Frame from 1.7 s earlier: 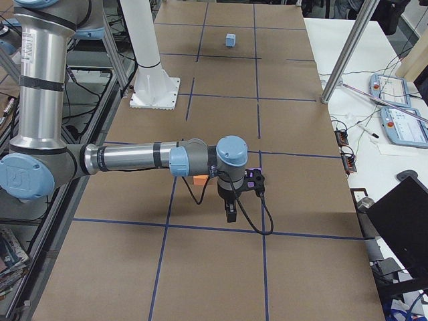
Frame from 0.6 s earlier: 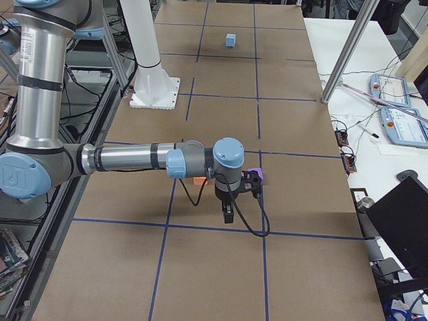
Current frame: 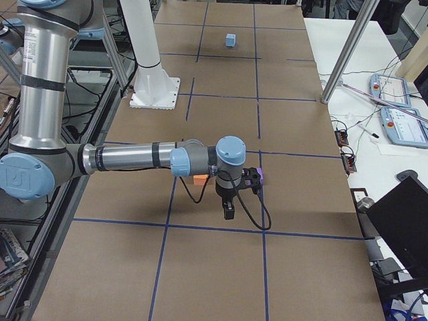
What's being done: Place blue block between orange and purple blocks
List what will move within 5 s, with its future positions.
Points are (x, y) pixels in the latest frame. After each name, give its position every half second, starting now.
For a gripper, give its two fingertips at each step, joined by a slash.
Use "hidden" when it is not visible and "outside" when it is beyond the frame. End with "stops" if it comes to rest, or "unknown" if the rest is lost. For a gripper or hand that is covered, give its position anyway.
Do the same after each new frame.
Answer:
light blue block: (230, 40) (230, 40) (230, 40) (230, 40) (230, 40) (230, 40) (231, 58) (233, 77) (232, 85) (230, 92) (230, 94)
robot's left gripper: outside/(233, 2) (235, 4)/(232, 9) (234, 21)/(232, 26) (230, 36)/(228, 42) (229, 40)/(226, 47) (232, 44)/(230, 48) (240, 56)/(239, 60) (232, 78)/(230, 84) (229, 92)/(228, 97) (230, 93)/(228, 100) (234, 83)/(232, 92)
robot's right gripper: (223, 195)/(227, 216) (224, 194)/(227, 215) (224, 193)/(228, 214) (224, 192)/(228, 213) (224, 192)/(228, 213) (224, 192)/(228, 213) (224, 190)/(228, 211) (223, 189)/(228, 210) (223, 189)/(227, 209) (224, 183)/(229, 204) (230, 153)/(233, 172)

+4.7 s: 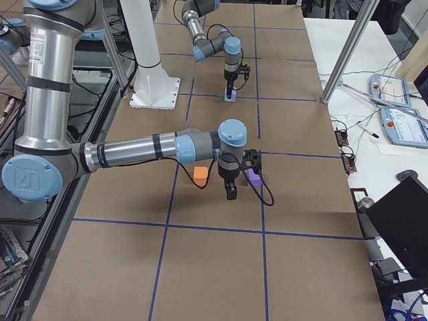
robot's left gripper: (230, 90)/(229, 100) (235, 76)/(234, 84) (235, 54)/(233, 61) (234, 42)/(231, 48) stops
robot's right gripper: (225, 177)/(230, 197) (233, 138)/(235, 155) (232, 100)/(231, 115) (231, 87)/(228, 99) (231, 87)/(228, 97) (231, 87)/(229, 97) (230, 89)/(229, 99) (230, 87)/(230, 97) (231, 90)/(231, 100) (231, 93)/(231, 99) (232, 102)/(232, 109)

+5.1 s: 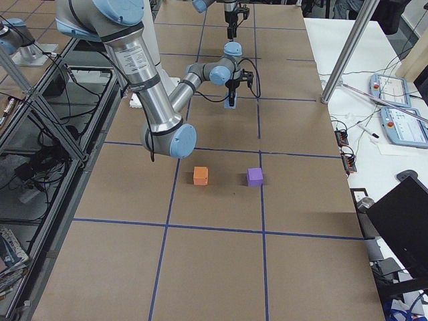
light blue block: (230, 101) (227, 130) (224, 159) (224, 169) (225, 172) (226, 175) (227, 176) (228, 176) (228, 176) (228, 176) hidden
robot's left gripper: (234, 40)/(231, 47) (234, 40)/(231, 47) (234, 40)/(231, 47) (234, 40)/(231, 47) (234, 40)/(231, 46) (234, 40)/(231, 46) (234, 40)/(231, 46) (234, 40)/(231, 46) (234, 39)/(231, 46) (237, 30)/(233, 37) (241, 7)/(236, 13)
robot's right gripper: (233, 107)/(233, 115) (233, 143)/(234, 151) (225, 160)/(225, 169) (225, 169)/(225, 178) (227, 171)/(227, 181) (228, 171)/(228, 181) (229, 172)/(229, 181) (230, 170)/(229, 182) (232, 164)/(232, 179) (235, 163)/(235, 181) (235, 178)/(238, 199)

